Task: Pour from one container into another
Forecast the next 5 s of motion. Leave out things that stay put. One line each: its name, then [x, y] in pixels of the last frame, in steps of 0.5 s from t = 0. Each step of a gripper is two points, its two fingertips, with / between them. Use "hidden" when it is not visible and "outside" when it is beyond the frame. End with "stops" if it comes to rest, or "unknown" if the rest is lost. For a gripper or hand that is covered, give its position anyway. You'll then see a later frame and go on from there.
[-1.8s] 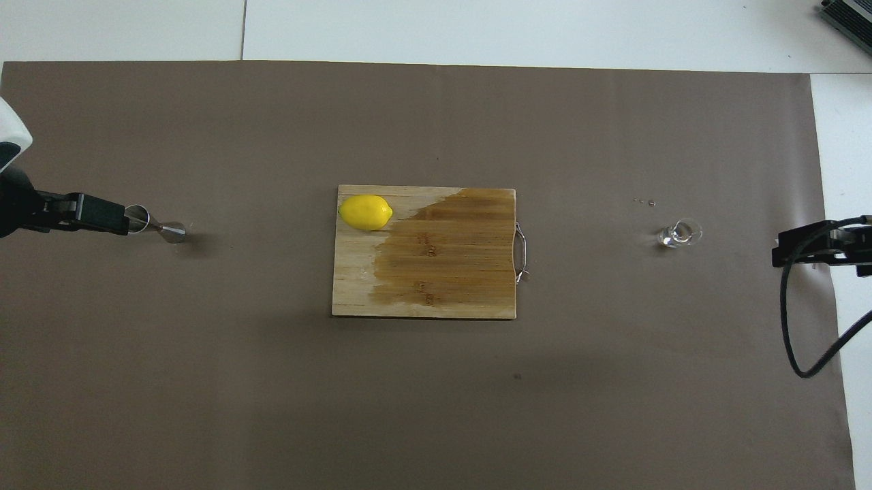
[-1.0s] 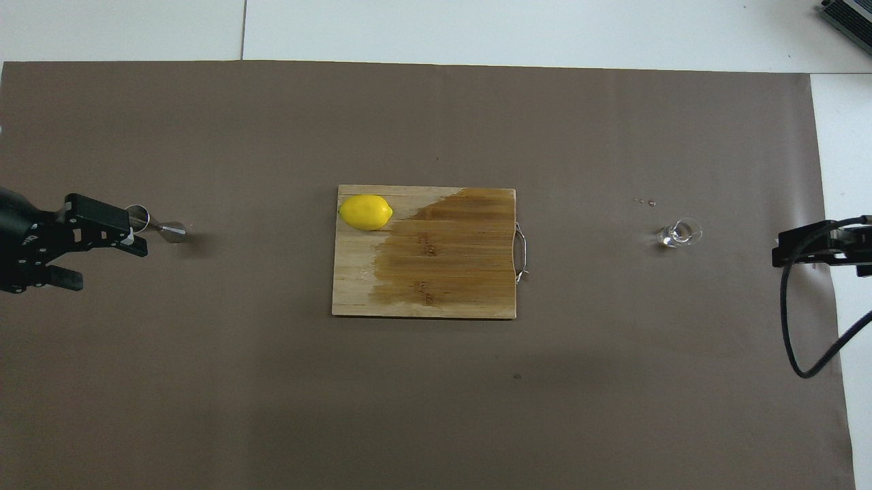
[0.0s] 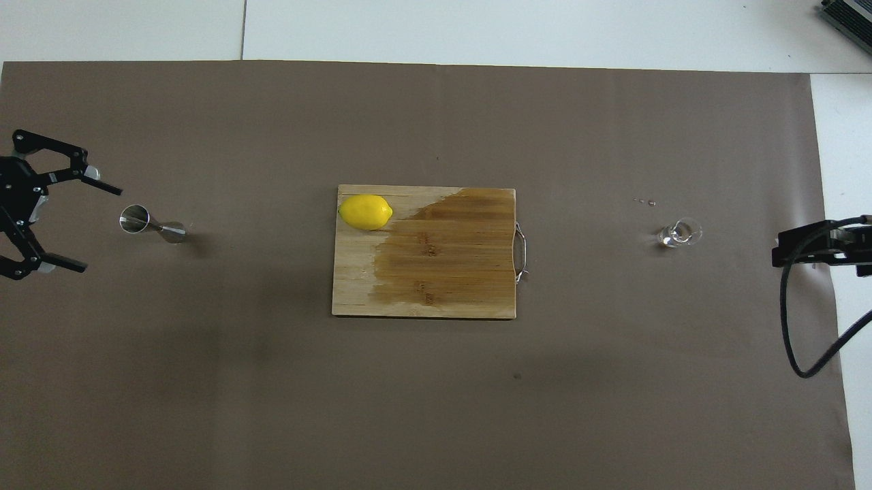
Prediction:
robot's left gripper: [116, 194]/[83, 265] [93, 174]/[71, 245] [93, 170]/[76, 235] [100, 171]/[85, 233] [110, 180]/[95, 237] [118, 182]/[105, 236] [118, 180]/[108, 232] [127, 182]/[117, 232] [130, 184]/[120, 234] [136, 192]/[124, 241] [139, 195]/[125, 244]
robot's right gripper: [859, 267]/[779, 258] [849, 240]/[773, 229] stops

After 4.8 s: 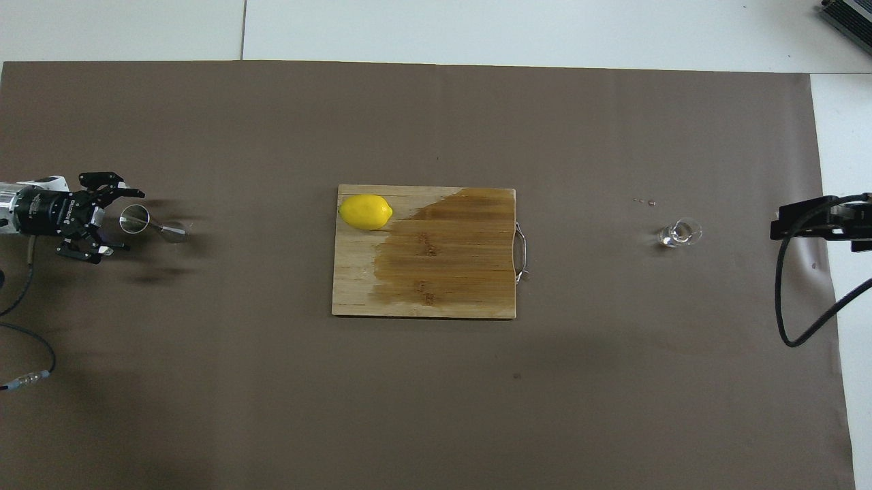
metal jigger: [153, 225] [153, 225] [153, 225] [153, 225] [153, 225] [153, 225] [153, 225] [151, 224] [150, 222] [166, 214] [202, 200]
robot's left gripper: [138, 195]/[125, 244] [140, 195]/[126, 244] [143, 197]/[128, 245] [144, 197]/[131, 243] [143, 200]/[132, 240] [142, 199]/[133, 240] [143, 198]/[134, 239] [144, 204]/[138, 235] [141, 206]/[136, 232] [159, 198]/[153, 225] [199, 181]/[191, 210]

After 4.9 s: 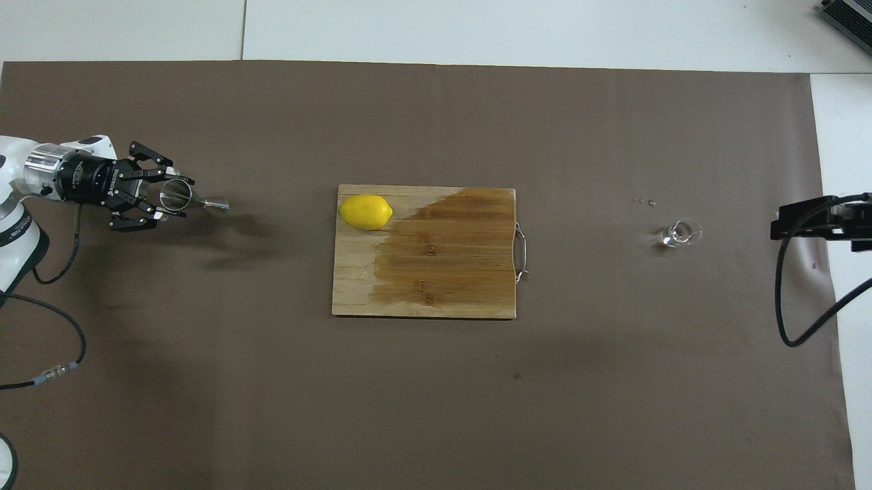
metal jigger: [192, 200] [251, 199] [327, 203] [391, 212] [410, 223] [419, 235] [423, 236] [426, 236] [424, 233] [434, 235] [454, 242]
robot's left gripper: [189, 183]/[181, 211] [246, 183]/[236, 213] [338, 179]/[330, 210] [401, 195]/[394, 225] [413, 205]/[407, 234] [426, 219]/[421, 246] [428, 218]/[423, 245] [433, 220]/[428, 247] [425, 214]/[421, 241] [443, 220]/[437, 247] [464, 226]/[459, 254]
robot's right gripper: [854, 242]/[778, 230] [854, 242]/[778, 230] [854, 242]/[778, 230] [854, 242]/[778, 230] [854, 242]/[778, 230] [854, 242]/[778, 230] [854, 242]/[778, 230] [855, 242]/[779, 231] [860, 240]/[783, 233] [861, 237]/[787, 246] outside/[808, 268]

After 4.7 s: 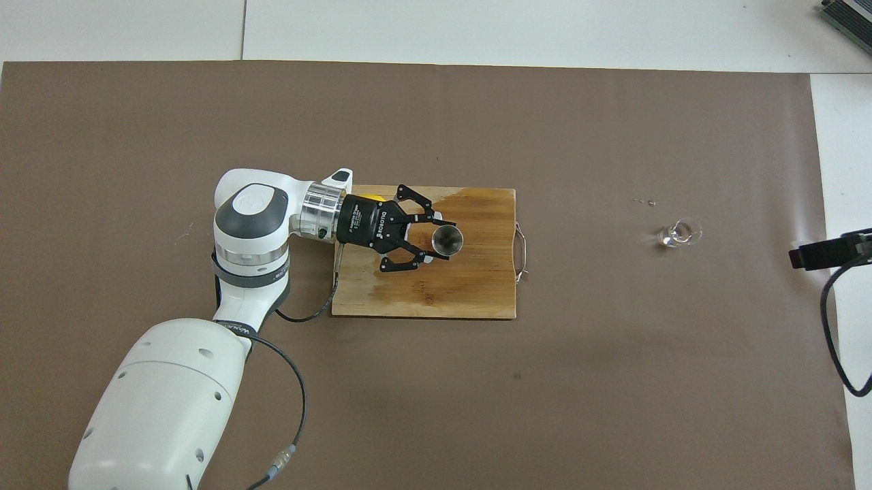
metal jigger: [446, 241] [463, 242] [470, 244] [482, 245] [489, 246] [490, 245] [490, 244] [485, 235] stops
robot's left gripper: [455, 226]/[449, 253] [472, 226]/[466, 254] [477, 227]/[472, 255] [490, 230]/[485, 258] [497, 231]/[493, 258] [498, 230]/[494, 257] [497, 227]/[494, 254] [494, 218]/[490, 257] [481, 204]/[477, 256] [415, 169]/[404, 224] [311, 171]/[279, 215]
robot's right gripper: [869, 245]/[798, 258] outside/[808, 271] outside/[808, 272] outside/[808, 272] outside/[809, 278] outside/[809, 278] outside/[809, 279] outside/[810, 278] [863, 246]/[801, 272] [826, 221]/[789, 264] [766, 203]/[752, 249]

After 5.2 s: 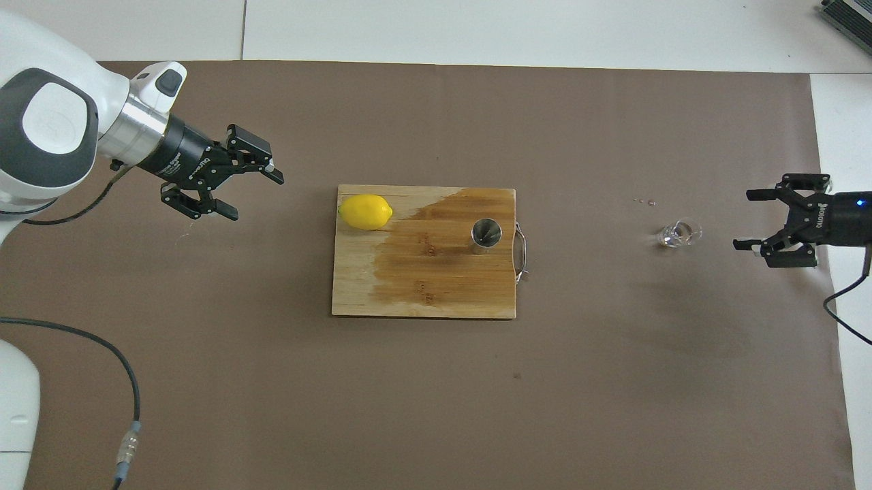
robot's left gripper: [276, 179]/[235, 212] [219, 180]/[163, 190] [202, 161]/[141, 159] [194, 160]/[132, 155] [184, 169]/[124, 164] [163, 188]/[101, 180] [137, 216]/[74, 209] [138, 225]/[65, 210] [145, 204]/[72, 188] [148, 206]/[76, 191] [155, 206]/[83, 199]
robot's right gripper: [746, 196]/[734, 241] [712, 206]/[707, 251] [701, 203]/[695, 247] [695, 207]/[690, 250] [686, 206]/[679, 248] [677, 205]/[671, 247] [677, 207]/[671, 249] [673, 214]/[670, 257] [673, 218]/[671, 256] [673, 222]/[671, 252] [674, 218]/[673, 240]

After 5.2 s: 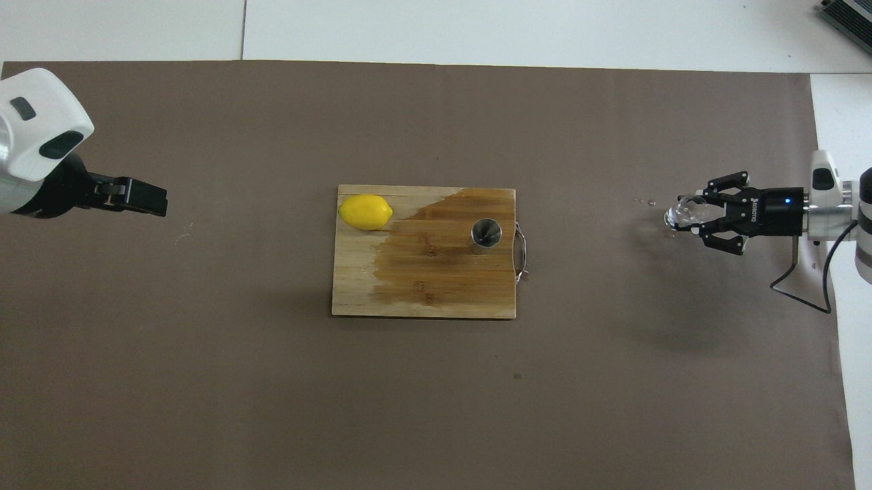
small clear glass: [684, 215] [652, 188] [599, 184] [559, 190] [540, 208] [529, 222] [522, 227] [516, 230] [511, 233] stops
robot's left gripper: [159, 206]/[88, 200] [159, 206]/[88, 200] [141, 204]/[70, 200] [90, 203]/[18, 197] [101, 202]/[28, 200] [108, 224]/[37, 222] [109, 254]/[38, 252] stops
robot's right gripper: [677, 202]/[674, 225] [649, 169]/[644, 196] [590, 176]/[585, 202] [556, 182]/[549, 209] [543, 197]/[536, 224] [530, 216]/[522, 242] [523, 217]/[514, 243] [523, 221]/[513, 247] [519, 224]/[508, 250] stops

